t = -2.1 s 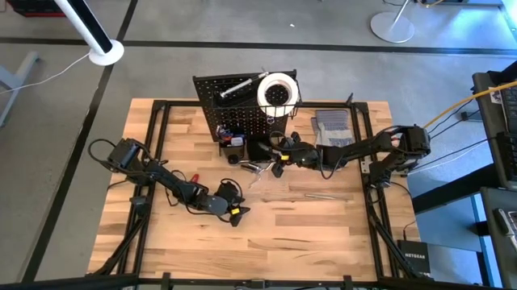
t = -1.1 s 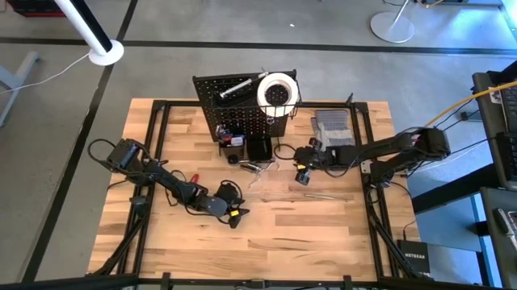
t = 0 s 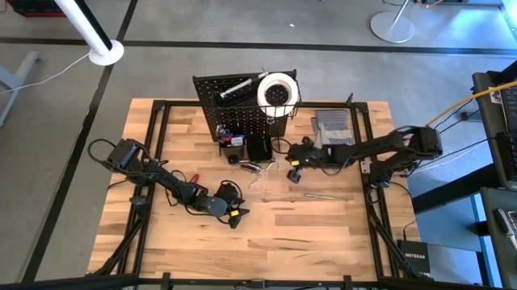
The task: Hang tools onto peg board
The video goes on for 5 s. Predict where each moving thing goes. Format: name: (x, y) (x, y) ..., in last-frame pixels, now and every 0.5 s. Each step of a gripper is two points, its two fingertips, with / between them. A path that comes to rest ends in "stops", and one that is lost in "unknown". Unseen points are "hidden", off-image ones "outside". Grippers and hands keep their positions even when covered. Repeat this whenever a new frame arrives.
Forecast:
silver socket: (254, 167) (254, 167) (254, 167) (254, 167) (254, 167) (254, 167) (253, 169) (250, 180) stops
dark socket: (248, 169) (248, 169) (248, 169) (248, 169) (248, 169) (247, 169) (240, 171) stops
metal wire hook: (256, 177) (256, 177) (256, 177) (256, 177) (256, 177) (256, 177) (256, 180) (258, 193) stops
robot's left gripper: (245, 203)/(249, 211) (245, 203)/(249, 211) (246, 203)/(250, 212) (242, 204)/(246, 212) (245, 186)/(249, 195) (245, 189)/(249, 199) (245, 189)/(249, 199) (243, 189)/(247, 199) (243, 188)/(246, 198) (243, 188)/(247, 198) (243, 183)/(247, 193)
robot's right gripper: (286, 160)/(286, 159) (265, 151)/(266, 150) (257, 145)/(257, 144) (260, 166)/(261, 157) (263, 185)/(264, 175) (255, 182)/(256, 173) (252, 182)/(255, 174) (254, 203)/(254, 194) (253, 193)/(255, 183) (251, 186)/(253, 178) (254, 189)/(256, 181)

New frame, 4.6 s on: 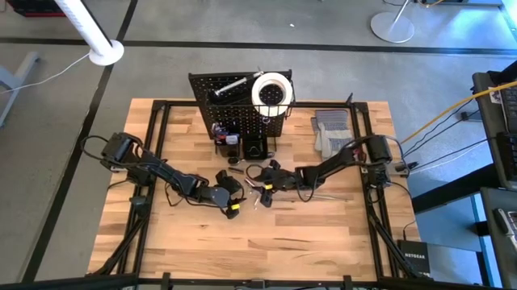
silver socket: (250, 184) (251, 179) (251, 174) (255, 151) (257, 152) stops
dark socket: (236, 170) (236, 170) (236, 170) (236, 170) (236, 170) (236, 170) (236, 170) (236, 170) (243, 179) (253, 191) (254, 191)
robot's left gripper: (243, 188)/(246, 199) (243, 182)/(247, 192) (240, 190)/(243, 200) (232, 190)/(235, 201) (234, 188)/(237, 199) (234, 183)/(237, 194) (236, 169)/(237, 180) (235, 172)/(237, 181) (236, 179)/(236, 181) (250, 191)/(250, 193) (250, 191)/(250, 193)
robot's right gripper: (252, 188)/(254, 179) (254, 188)/(256, 182) (253, 185)/(253, 181) (260, 155)/(262, 151) (259, 154)/(262, 147) (255, 184)/(255, 173) (256, 195)/(257, 184) (256, 195)/(257, 184) (255, 194)/(256, 183) (253, 196)/(253, 186) (252, 194)/(252, 191)

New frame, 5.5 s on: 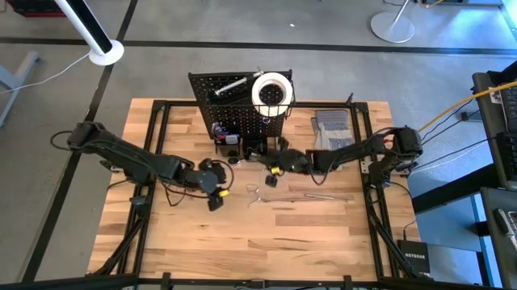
ratchet wrench: (251, 159) (251, 159) (251, 159) (251, 159) (250, 160) (249, 166) (249, 181) stops
robot's left gripper: (227, 183)/(229, 190) (211, 188)/(214, 194) (217, 190)/(220, 197) (220, 188)/(222, 194) (220, 186)/(223, 192) (220, 185)/(223, 191) (220, 185)/(223, 190) (217, 199)/(222, 204) (231, 196)/(235, 196) (243, 185)/(246, 181) (243, 180)/(247, 178)
robot's right gripper: (258, 160)/(259, 158) (259, 146)/(260, 143) (272, 160)/(275, 150) (272, 163)/(274, 153) (268, 163)/(269, 154) (268, 171)/(268, 166) (268, 183)/(267, 178) (268, 183)/(268, 179) (264, 183)/(264, 178) (262, 185)/(263, 180) (263, 192)/(263, 187)

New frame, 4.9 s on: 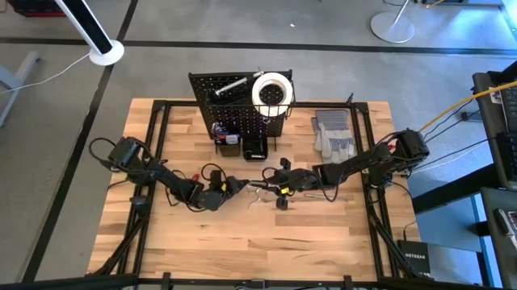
ratchet wrench: (251, 184) (248, 183) (248, 183) (248, 183) (248, 183) (246, 183) (245, 185) (238, 192) (233, 196) (229, 190) (236, 192)
robot's left gripper: (242, 182)/(247, 179) (247, 178)/(250, 178) (251, 190)/(253, 191) (259, 203)/(262, 209) (251, 180)/(257, 186) (242, 172)/(250, 177) (242, 178)/(249, 182) (244, 184)/(245, 185) (241, 189)/(242, 191) (232, 188)/(233, 190) (244, 189)/(244, 191)
robot's right gripper: (263, 191)/(263, 186) (264, 204)/(263, 200) (265, 202)/(265, 200) (269, 205)/(268, 197) (273, 204)/(273, 196) (273, 204)/(273, 196) (273, 204)/(272, 196) (273, 204)/(273, 196) (276, 205)/(276, 197) (262, 200)/(262, 191) (250, 197)/(248, 183)

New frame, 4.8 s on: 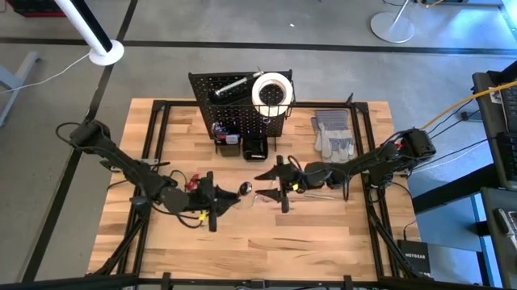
ratchet wrench: (233, 196) (241, 187) (245, 181) (245, 188) (244, 193) (243, 193) (242, 193) (222, 155) (207, 134) (204, 120) (214, 124)
robot's left gripper: (240, 196)/(240, 197) (246, 187)/(246, 189) (245, 181)/(246, 184) (233, 176)/(234, 187) (249, 185)/(244, 199) (248, 192)/(245, 200) (244, 186)/(243, 189) (220, 149)/(221, 152) (187, 125)/(189, 128) (194, 110)/(195, 112) (213, 116)/(214, 118)
robot's right gripper: (256, 193)/(255, 181) (241, 190)/(240, 177) (239, 183)/(239, 179) (241, 191)/(241, 188) (238, 200)/(237, 197) (238, 201)/(237, 198) (240, 199)/(239, 194) (264, 187)/(263, 181) (263, 187)/(261, 181) (260, 183)/(260, 177) (260, 183)/(260, 177)

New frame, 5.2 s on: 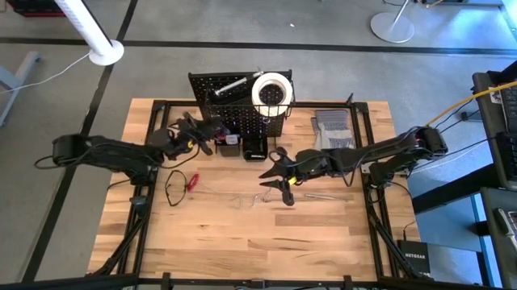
red-handled tool: (192, 183) (192, 183) (192, 183) hidden hidden hidden hidden hidden (219, 181) (231, 179) (239, 176)
robot's left gripper: (218, 119)/(219, 121) (220, 119)/(223, 124) (210, 123)/(215, 133) (202, 167)/(207, 176) (194, 179)/(201, 186) (187, 178)/(194, 185) (190, 179)/(196, 185) (194, 180)/(196, 183) (220, 178)/(222, 182) (232, 177)/(234, 181) (242, 173)/(244, 178)
robot's right gripper: (260, 184)/(260, 178) (259, 186)/(259, 180) (261, 187)/(261, 182) (262, 189)/(262, 183) (265, 188)/(265, 182) (266, 188)/(265, 182) (265, 186)/(265, 181) (266, 188)/(266, 183) (266, 182)/(267, 177) (262, 192)/(262, 186) (250, 196)/(252, 188)

